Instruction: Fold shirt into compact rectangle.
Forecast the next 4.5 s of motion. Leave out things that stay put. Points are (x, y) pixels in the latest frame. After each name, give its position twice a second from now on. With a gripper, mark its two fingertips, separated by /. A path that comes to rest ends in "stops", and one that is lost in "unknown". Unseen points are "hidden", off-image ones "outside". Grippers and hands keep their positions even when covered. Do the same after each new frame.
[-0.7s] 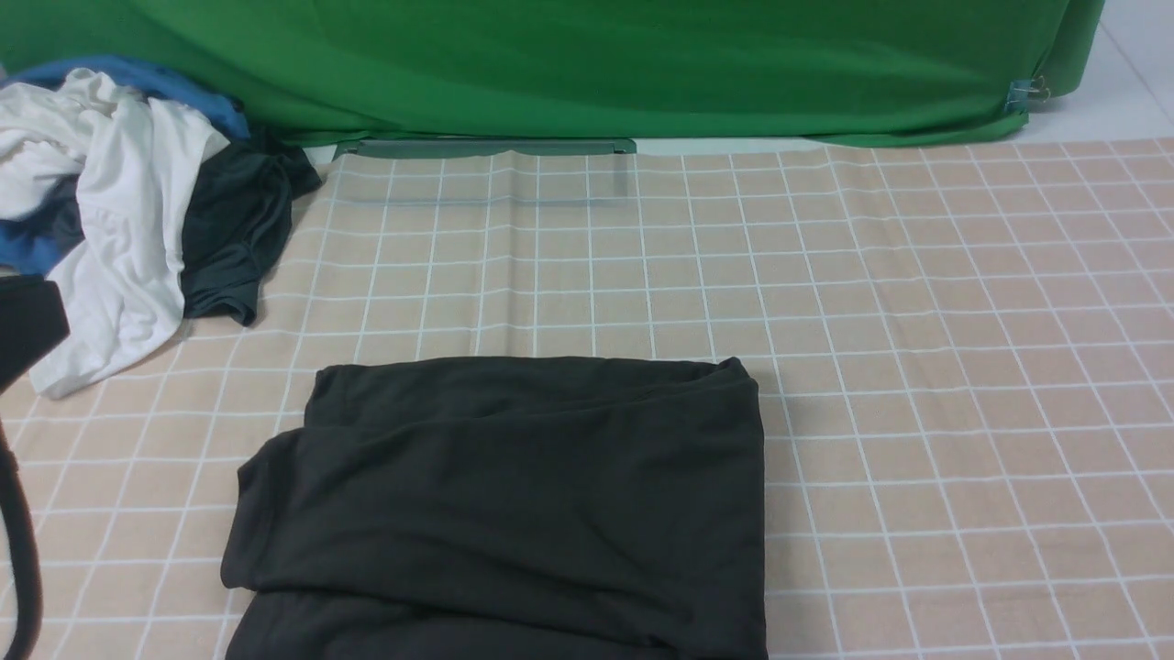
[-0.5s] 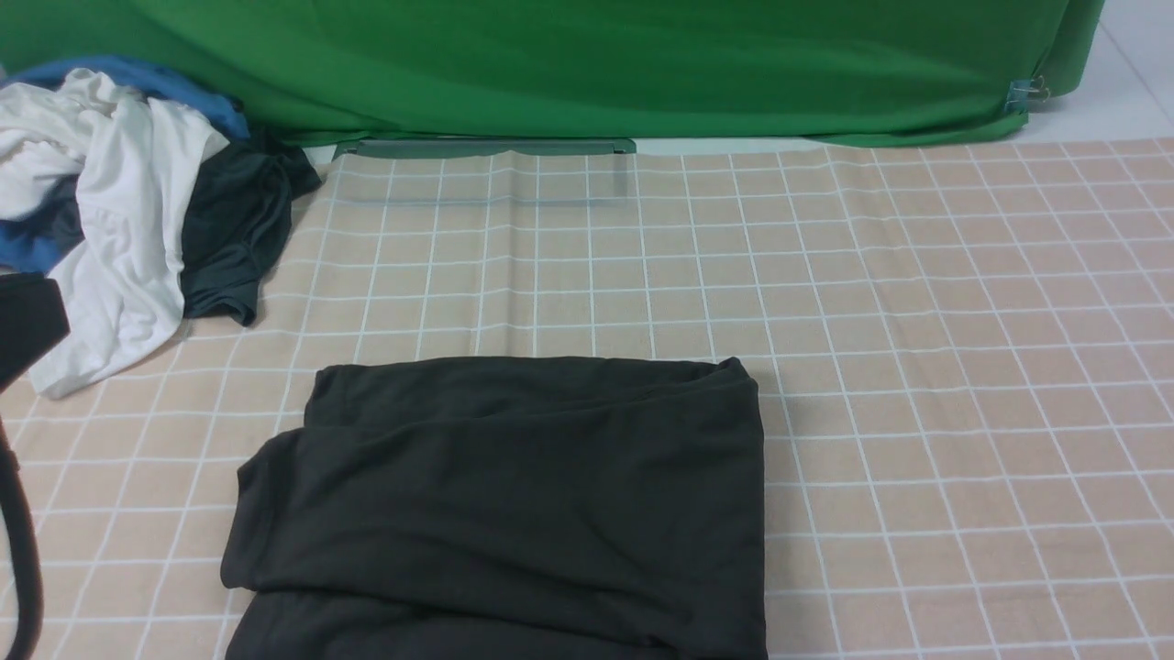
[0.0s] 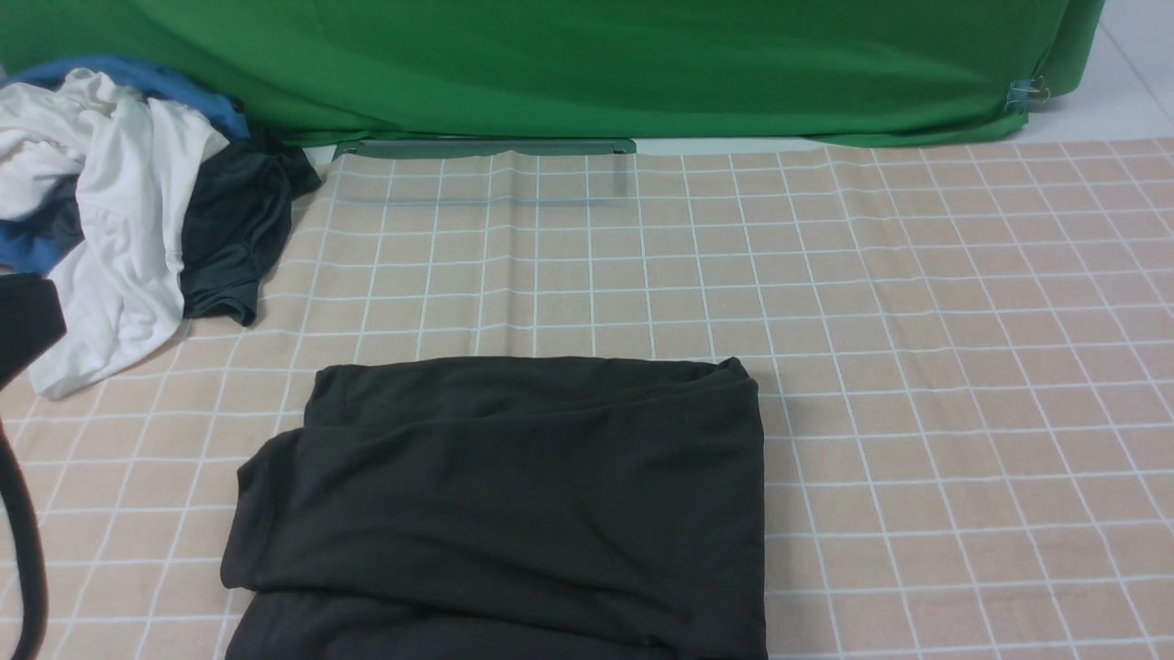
robot's left gripper: (80, 321)/(84, 322) (13, 339)/(17, 340) (82, 558)/(86, 559) (89, 565)/(93, 566) stops

